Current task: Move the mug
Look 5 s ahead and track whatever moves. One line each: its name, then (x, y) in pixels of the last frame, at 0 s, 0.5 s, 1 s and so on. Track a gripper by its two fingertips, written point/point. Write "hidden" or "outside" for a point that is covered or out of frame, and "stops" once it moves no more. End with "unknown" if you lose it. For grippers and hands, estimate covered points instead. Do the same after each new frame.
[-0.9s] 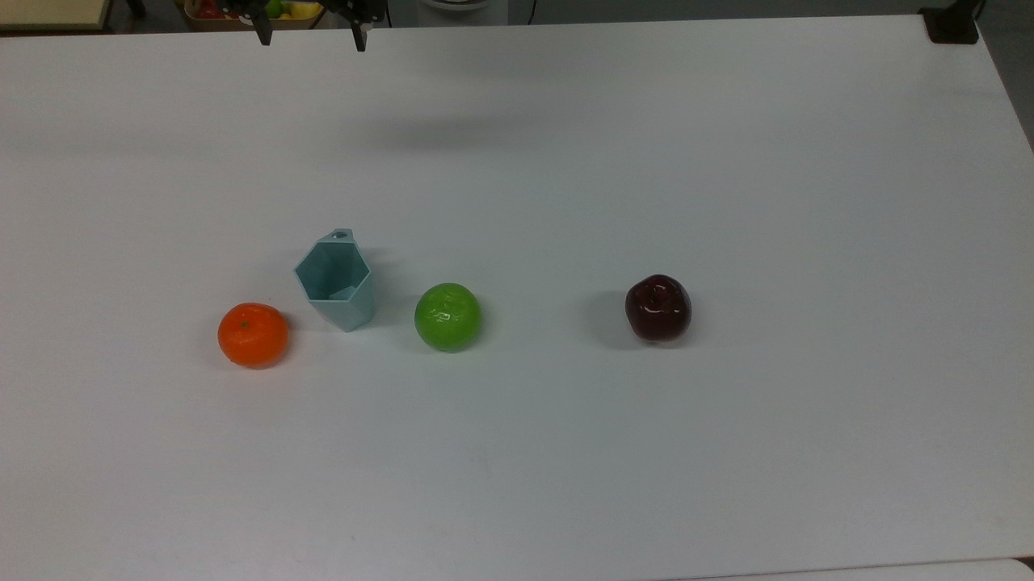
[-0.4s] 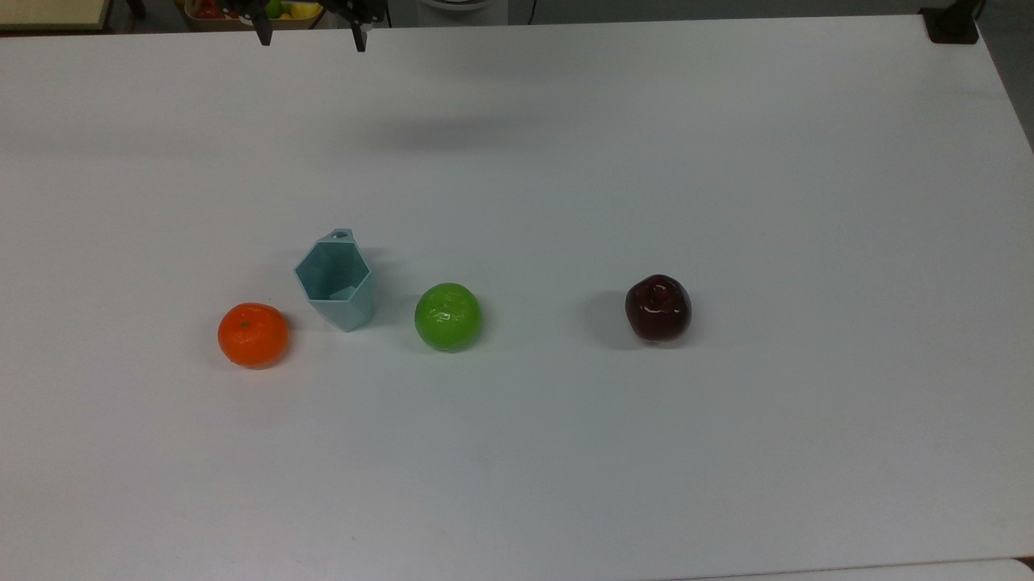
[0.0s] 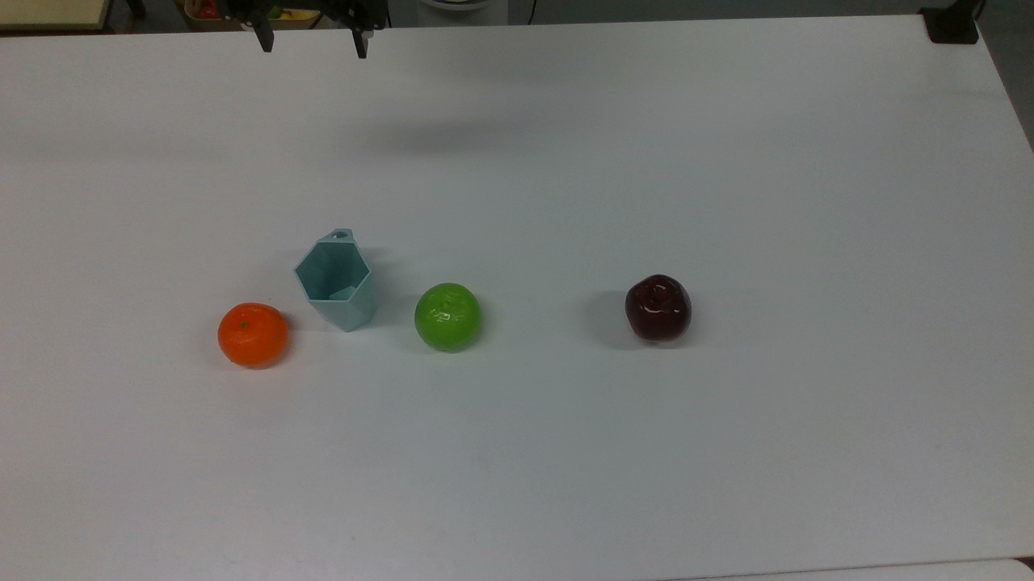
teal hexagonal mug: (336, 281) (336, 281) (336, 281) (336, 281) (336, 281) (336, 281) (333, 284) (316, 279) (267, 261) (127, 208) (119, 212)
gripper: (272, 47)/(357, 53) (274, 115)/(357, 121) (291, 199)/(367, 202) (296, 220)/(368, 221) (307, 239)/(362, 240) (320, 242)/(354, 243) (329, 243)/(347, 243) (327, 243)/(345, 244) (288, 220)/(307, 224) (167, 172)/(185, 179) (150, 172)/(166, 179)

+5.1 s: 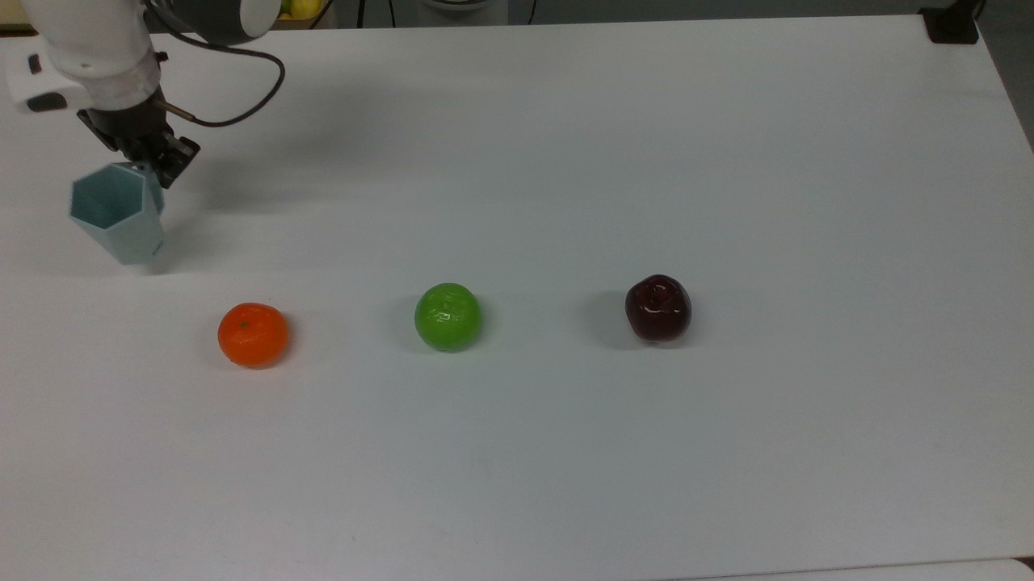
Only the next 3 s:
teal hexagonal mug: (120, 213) (149, 240) (152, 250) stops
gripper: (154, 175)/(171, 183) (184, 202)/(199, 209) (197, 215)/(214, 223) (179, 200)/(236, 230) (188, 147)/(256, 169) (274, 107)/(355, 116) (271, 54)/(358, 62)

